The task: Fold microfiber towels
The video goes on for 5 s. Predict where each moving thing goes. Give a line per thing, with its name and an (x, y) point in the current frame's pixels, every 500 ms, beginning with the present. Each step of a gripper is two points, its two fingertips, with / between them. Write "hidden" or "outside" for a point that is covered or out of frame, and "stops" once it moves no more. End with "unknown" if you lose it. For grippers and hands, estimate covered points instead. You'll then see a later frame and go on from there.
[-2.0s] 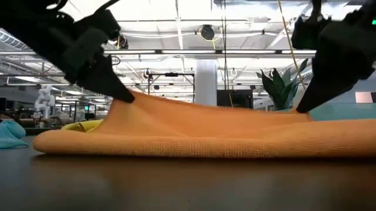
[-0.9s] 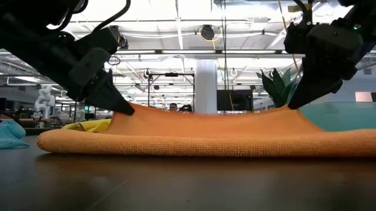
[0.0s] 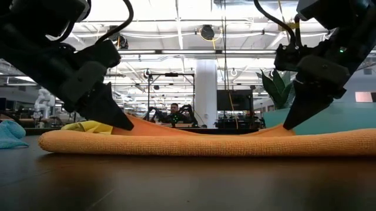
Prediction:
orange microfiber towel: (209, 142) (209, 143) (209, 143) (209, 143) (210, 143) (218, 143) (219, 143) (220, 145) (226, 146) (240, 149) (251, 151)
left gripper: (130, 130)/(133, 126) (133, 112)/(128, 110) (136, 105)/(129, 103) (141, 104)/(133, 102) (137, 110)/(130, 107) (107, 135)/(102, 132) (105, 129)/(103, 127) (121, 109)/(124, 106) (125, 118)/(128, 114) (143, 124)/(145, 121) (141, 128)/(144, 125)
right gripper: (287, 130)/(284, 126) (278, 119)/(277, 114) (276, 113)/(274, 108) (278, 111)/(276, 106) (281, 114)/(278, 111) (286, 132)/(283, 129) (287, 113)/(284, 109) (308, 135)/(303, 132) (310, 123)/(304, 119) (329, 142)/(323, 138) (318, 146)/(312, 142)

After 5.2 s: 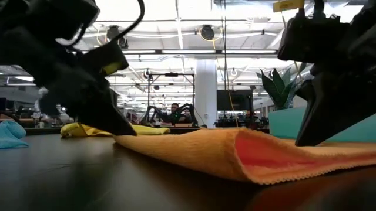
orange microfiber towel: (251, 151) (251, 152) (250, 154) (226, 147) (210, 143) (207, 144) (203, 144) (198, 144) stops
left gripper: (134, 137)/(137, 134) (145, 134)/(148, 131) (156, 131)/(159, 127) (154, 127)/(157, 124) (143, 131)/(146, 127) (118, 145)/(122, 141) (109, 130)/(113, 125) (92, 128)/(97, 123) (96, 113)/(109, 111) (98, 117)/(119, 113) (73, 155)/(94, 144)
right gripper: (302, 147)/(296, 144) (289, 124)/(284, 120) (276, 101)/(272, 97) (263, 96)/(259, 91) (255, 94)/(250, 88) (254, 95)/(249, 88) (253, 95)/(248, 89) (256, 98)/(251, 91) (255, 101)/(249, 94) (254, 100)/(248, 93) (270, 88)/(254, 86)

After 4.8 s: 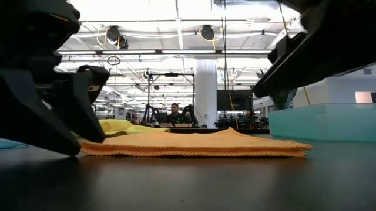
orange microfiber towel: (197, 144) (195, 144) (196, 139) (192, 136) (193, 116) (203, 89) (204, 121) (203, 125) (213, 137) (213, 134) (213, 132)
left gripper: (76, 154)/(102, 141) (75, 147)/(88, 137) (89, 111)/(95, 101) (80, 107)/(87, 95) (65, 88)/(72, 77) (60, 31)/(67, 23) (133, 83)/(136, 79) (134, 88)/(137, 84) (137, 107)/(140, 104) (143, 117)/(141, 114) (150, 129)/(142, 127)
right gripper: (258, 97)/(252, 89) (280, 94)/(253, 94) (276, 153)/(244, 136) (274, 151)/(254, 135) (273, 95)/(270, 90) (277, 18)/(273, 17) (235, 91)/(231, 87) (235, 103)/(231, 100) (238, 122)/(234, 118) (232, 115)/(229, 111) (229, 110)/(226, 107)

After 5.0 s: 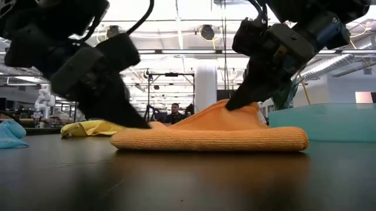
orange microfiber towel: (213, 132) (206, 134) (206, 136) (205, 138) (199, 138) (207, 137) (195, 138) (179, 138) (178, 138) (176, 140) (176, 141)
left gripper: (150, 129)/(142, 127) (149, 118)/(152, 114) (151, 131)/(154, 128) (150, 130)/(152, 127) (145, 126)/(148, 123) (154, 103)/(157, 99) (135, 123)/(138, 120) (137, 120)/(140, 116) (148, 128)/(151, 125) (151, 122)/(154, 118) (137, 131)/(140, 128)
right gripper: (229, 110)/(226, 107) (234, 115)/(230, 111) (233, 112)/(229, 108) (234, 109)/(229, 105) (241, 125)/(238, 122) (245, 97)/(241, 93) (261, 123)/(257, 119) (230, 99)/(226, 94) (206, 111)/(202, 105) (213, 145)/(207, 139) (180, 119)/(176, 115)

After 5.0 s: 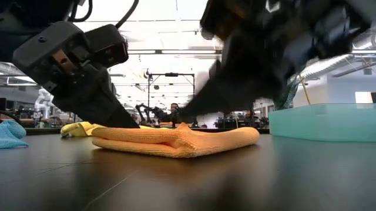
orange microfiber towel: (176, 141) (199, 143) (204, 143) (209, 142) (209, 142) (219, 142) (232, 141) (245, 140) (248, 139) (245, 140) (243, 142)
left gripper: (137, 131)/(140, 128) (149, 120)/(153, 115) (152, 118)/(155, 114) (154, 117)/(158, 113) (163, 125)/(166, 122) (171, 125)/(174, 122) (179, 123)/(181, 120) (186, 121)/(189, 118) (191, 118)/(193, 115) (190, 125)/(192, 122) (192, 132)/(194, 129)
right gripper: (180, 119)/(176, 115) (288, 145)/(275, 139) (304, 128)/(293, 122) (320, 111)/(311, 104) (246, 129)/(241, 125) (238, 133)/(233, 129) (246, 133)/(242, 129) (253, 133)/(250, 129) (233, 111)/(229, 107) (233, 108)/(218, 103) (225, 125)/(209, 116)

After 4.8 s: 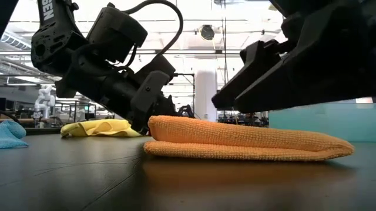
orange microfiber towel: (243, 141) (242, 144) (248, 111) (246, 99) (250, 98) (259, 100) (267, 113) (269, 122) (264, 123) (265, 128) (252, 119)
left gripper: (188, 131)/(190, 128) (198, 132)/(201, 129) (188, 138)/(191, 135) (177, 139)/(180, 136) (174, 141)/(177, 137) (175, 143)/(178, 138) (176, 141)/(180, 135) (177, 140)/(181, 134) (177, 142)/(181, 135) (176, 114)/(180, 110) (157, 127)/(161, 123)
right gripper: (237, 109)/(214, 104) (207, 149)/(201, 134) (216, 83)/(212, 73) (219, 54)/(213, 44) (222, 50)/(216, 40) (228, 51)/(223, 42) (228, 81)/(224, 74) (224, 104)/(220, 98) (216, 106)/(211, 100) (221, 117)/(217, 112) (211, 97)/(208, 92)

